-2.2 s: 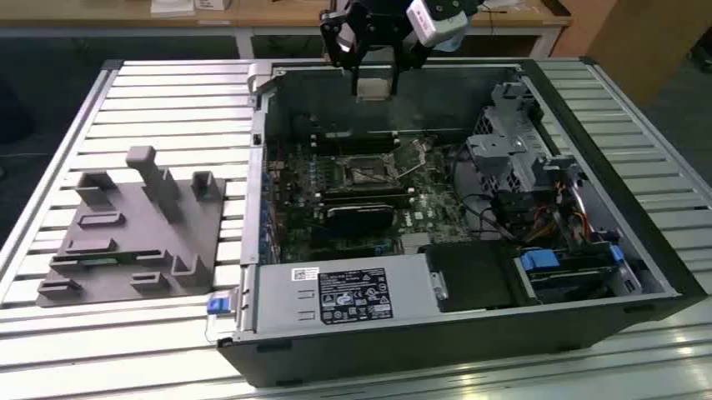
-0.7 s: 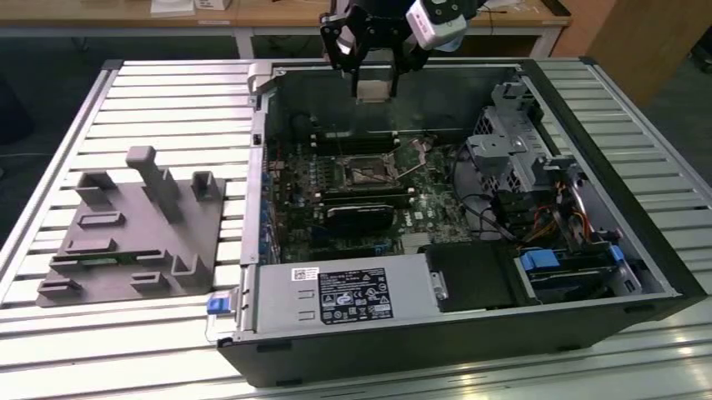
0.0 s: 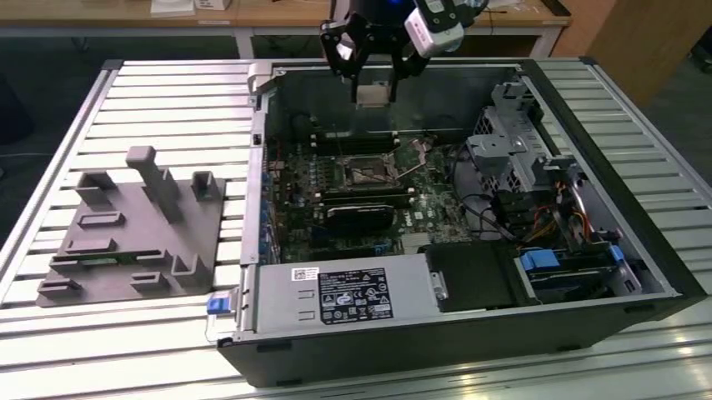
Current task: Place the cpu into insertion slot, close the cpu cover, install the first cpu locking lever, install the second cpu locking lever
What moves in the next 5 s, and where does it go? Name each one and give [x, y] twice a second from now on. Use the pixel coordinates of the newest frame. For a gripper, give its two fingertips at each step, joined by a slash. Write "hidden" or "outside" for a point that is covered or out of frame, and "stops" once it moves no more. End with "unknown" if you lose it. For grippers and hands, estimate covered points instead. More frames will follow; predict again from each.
silver square CPU: [373, 97] [372, 101] [372, 104] [372, 108] [370, 111] [370, 115] [370, 118] [369, 122] [369, 126] [369, 130] [369, 134]
gripper: [389, 109]/[357, 110] [388, 113]/[357, 113] [388, 115]/[357, 116] [387, 119]/[357, 120] [387, 123]/[357, 123] [386, 126]/[356, 127] [386, 129]/[356, 129] [385, 131]/[356, 132] [385, 135]/[356, 135] [384, 139]/[355, 140] [384, 143]/[355, 144]

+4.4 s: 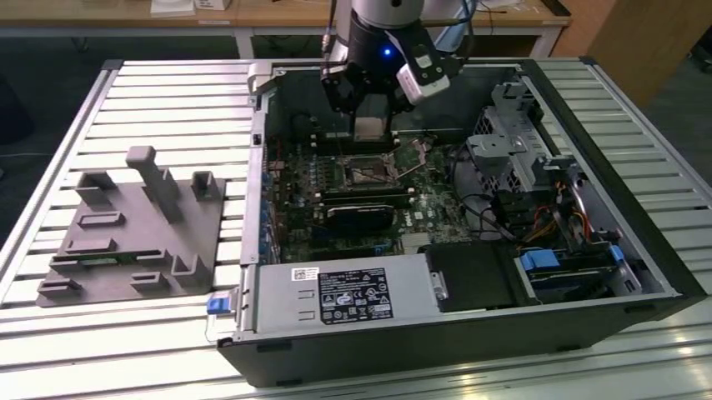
silver square CPU: [369, 129] [369, 133] [368, 137] [368, 141] [370, 145] [372, 149] [372, 151] [372, 153] stops
gripper: [384, 138]/[355, 139] [384, 142]/[355, 143] [383, 147]/[355, 147] [383, 151]/[355, 151] [384, 154]/[357, 155] [386, 158]/[359, 159] [386, 162]/[360, 162] stops

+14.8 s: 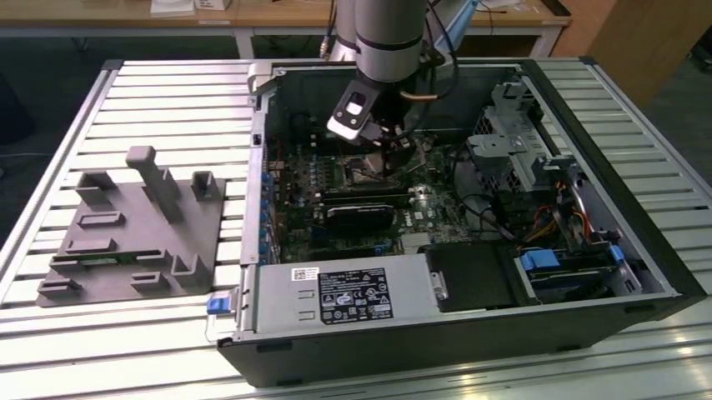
gripper: [389, 180]/[377, 161] [389, 181]/[378, 161] [388, 181]/[379, 162] [388, 180]/[378, 160] [387, 180]/[378, 160] [384, 180]/[376, 161] [382, 181]/[375, 161] [379, 183]/[373, 163] [376, 185]/[370, 165] stops

